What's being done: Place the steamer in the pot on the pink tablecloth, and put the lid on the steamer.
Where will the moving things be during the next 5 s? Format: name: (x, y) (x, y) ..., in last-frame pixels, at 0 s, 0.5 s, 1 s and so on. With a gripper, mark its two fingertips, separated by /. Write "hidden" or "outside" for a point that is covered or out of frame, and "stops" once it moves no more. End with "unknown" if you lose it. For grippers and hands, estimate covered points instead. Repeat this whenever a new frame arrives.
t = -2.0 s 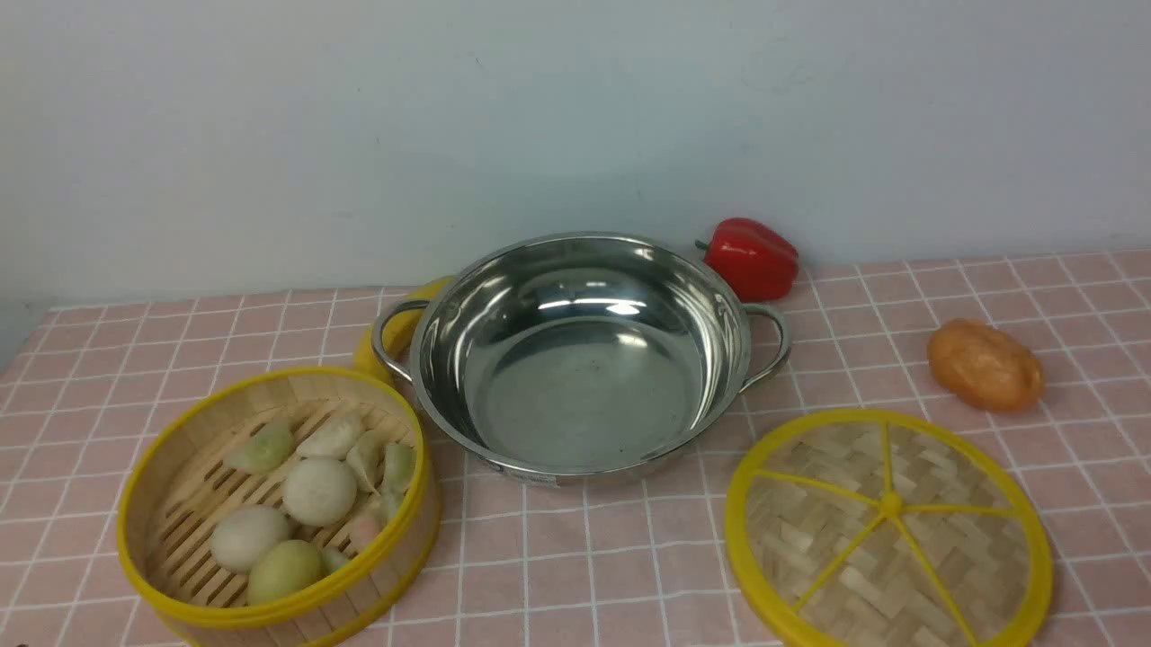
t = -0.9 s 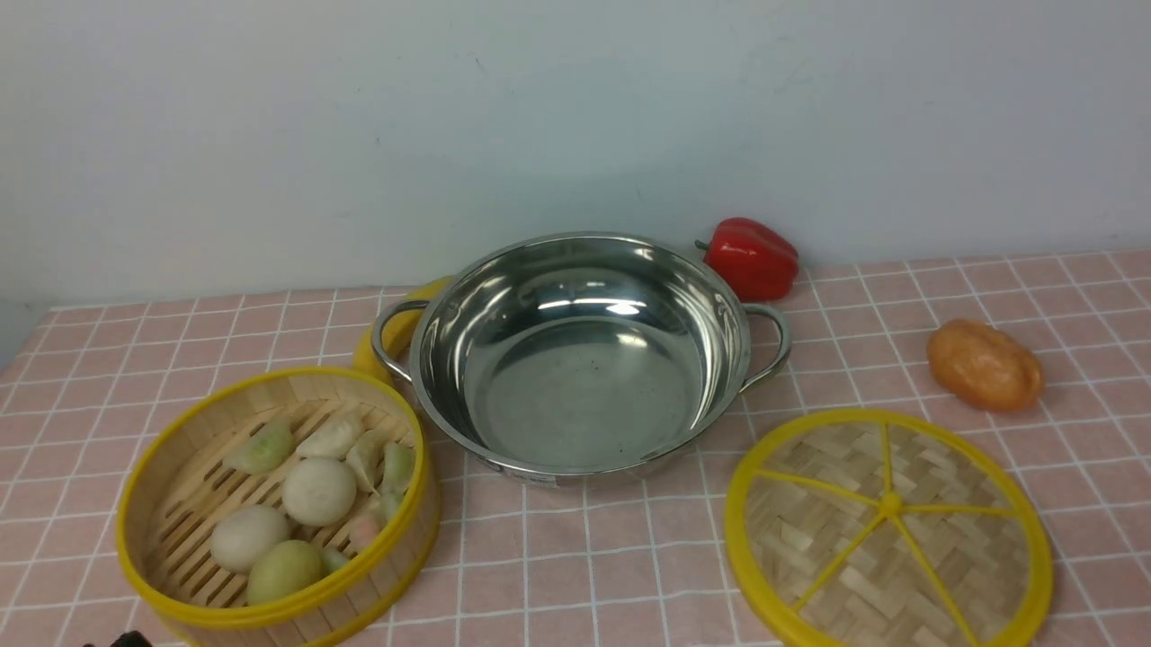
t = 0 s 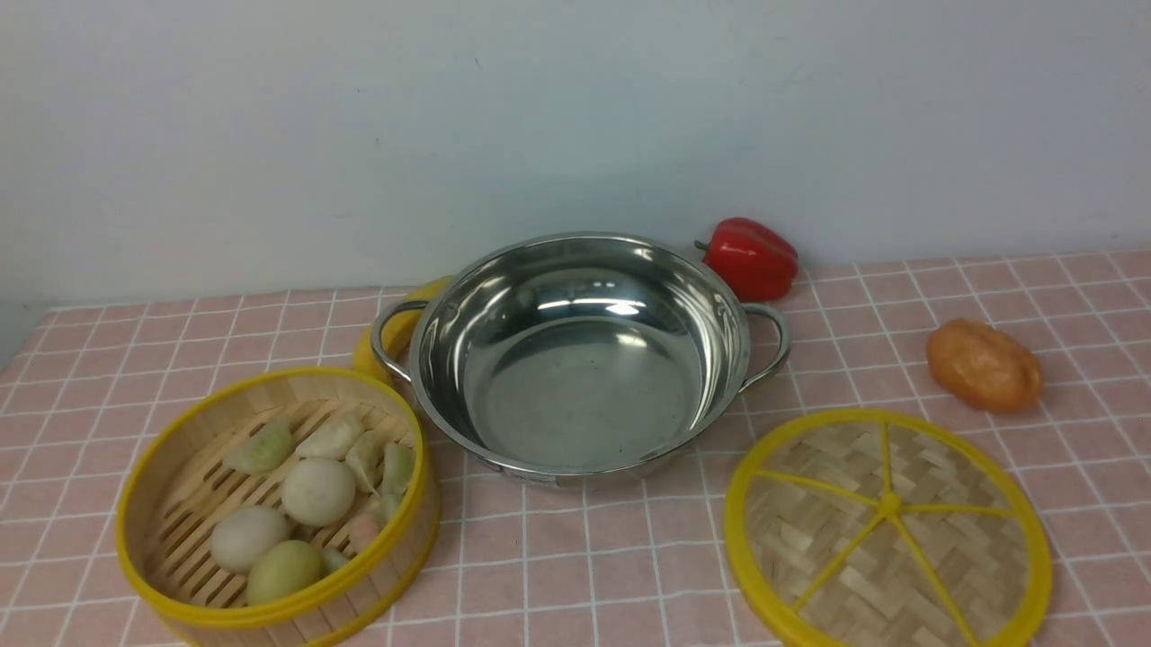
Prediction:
bamboo steamer with dumplings: (279, 509) (279, 509) (279, 509) (279, 509) (279, 509) (268, 496) (257, 403) (418, 241) (572, 295) (577, 352) (577, 352)
robot's left gripper: outside (125, 313)/(173, 319) (209, 517)/(250, 519) (5, 512)/(52, 496) (92, 532)/(131, 517) (131, 557)/(145, 551) (11, 385)/(21, 383) (355, 227)/(363, 227) (448, 258)/(455, 259) (465, 322)/(472, 322) (455, 313)/(490, 315)
robot's right gripper: outside outside (1136, 482)/outside (1055, 539)/(1093, 533) (1046, 542)/(1083, 537) (1045, 542)/(1082, 537) (1043, 549)/(1079, 544) (1043, 551)/(1079, 545) (1042, 557)/(1079, 551) (1042, 558)/(1078, 552) (1041, 574)/(1077, 568)

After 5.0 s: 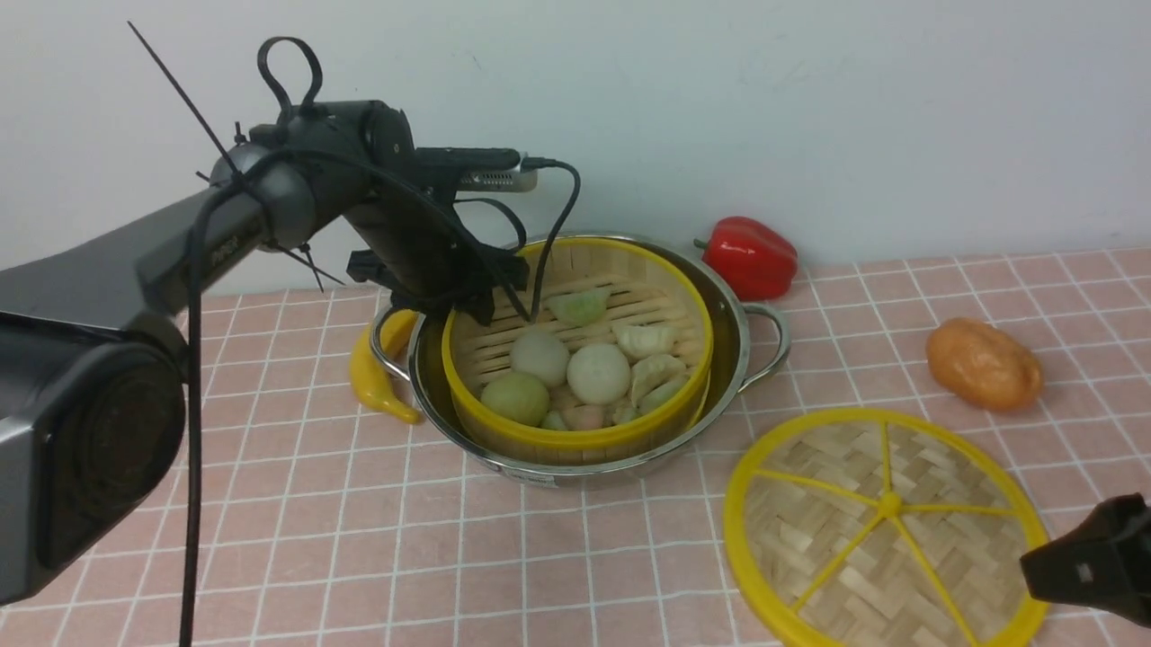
woven lid with yellow rim: (888, 534) (888, 534) (888, 534) (888, 534) (888, 534) (893, 534) (861, 443) (727, 267) (571, 296) (581, 329) (581, 329)
robot's left gripper: (455, 313)/(490, 315) (310, 160)/(358, 172) (95, 127)/(95, 127) (134, 607)/(134, 607) outside outside outside outside outside outside outside
robot's right gripper: (1041, 574)/(1077, 568) (892, 413)/(921, 409) (957, 494)/(987, 479) (897, 487)/(935, 466) (879, 511)/(915, 491) (876, 519)/(908, 500) (944, 448)/(966, 436) (718, 215)/(739, 209) (573, 269)/(592, 261) (582, 297)/(600, 289) (580, 294)/(597, 285)

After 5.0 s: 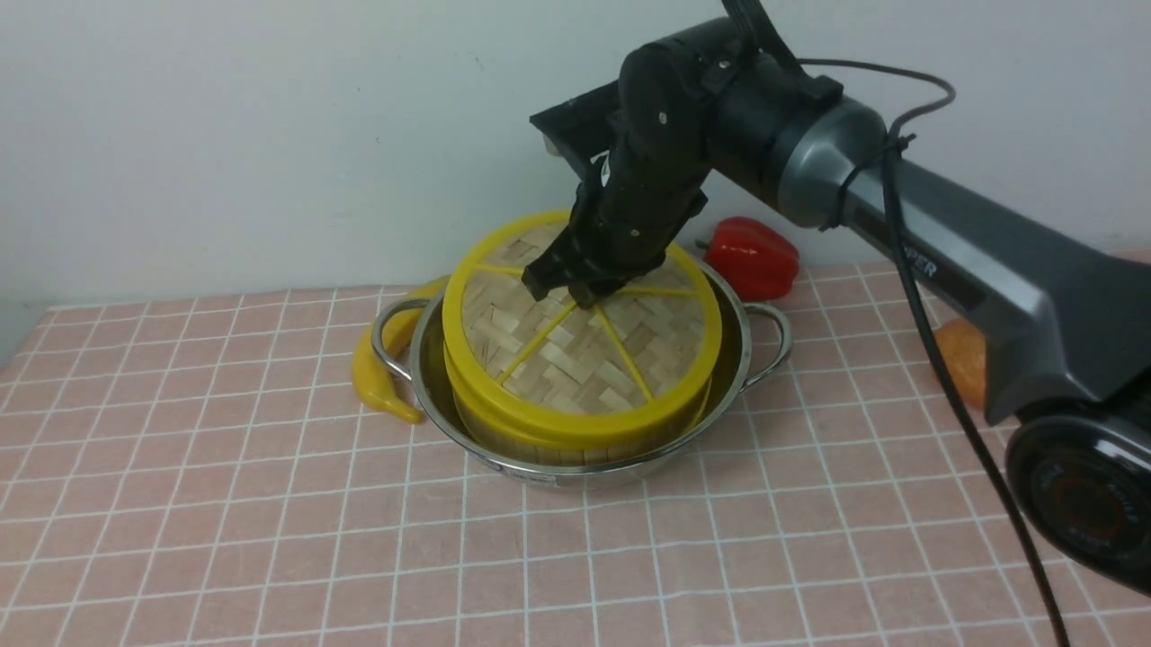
robot's left gripper: outside outside outside outside outside (131, 375)/(140, 377) (145, 381)/(154, 384) (142, 381)/(157, 385) (138, 380)/(160, 386) (146, 382)/(169, 388) outside
robot's right gripper: (580, 294)/(597, 285) (571, 296)/(588, 287) (564, 302)/(580, 293) (557, 280)/(602, 259) outside (1056, 371)/(1056, 371) (1054, 360)/(1057, 359) outside outside outside outside

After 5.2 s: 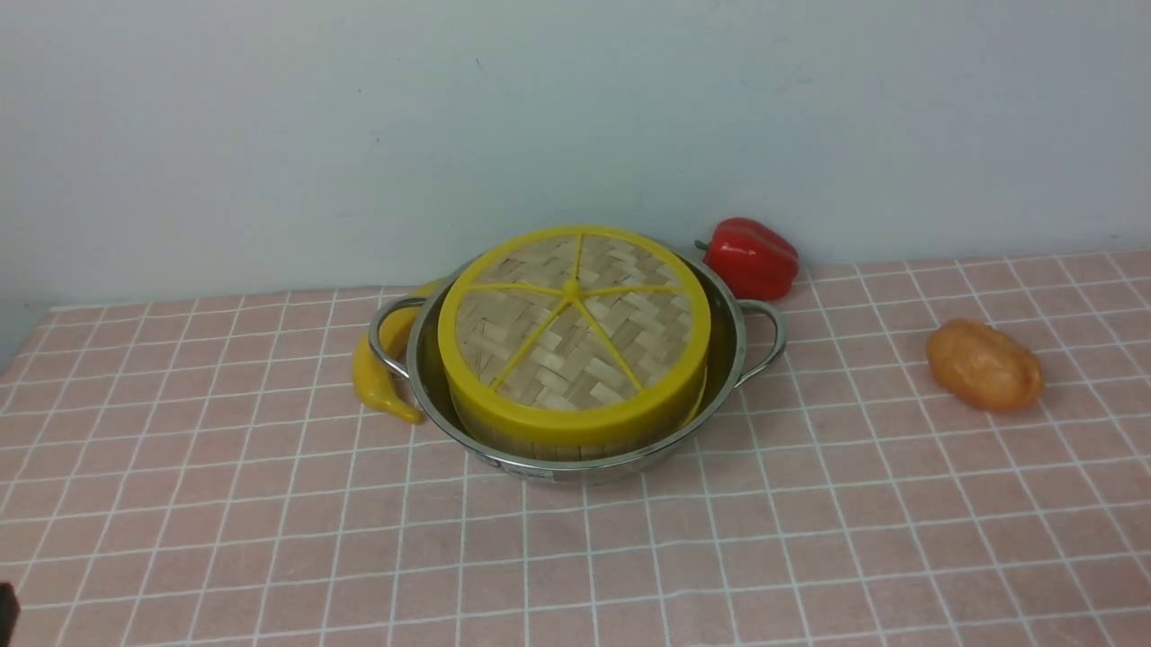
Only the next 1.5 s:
robot's left gripper: outside/(13, 610) outside stops

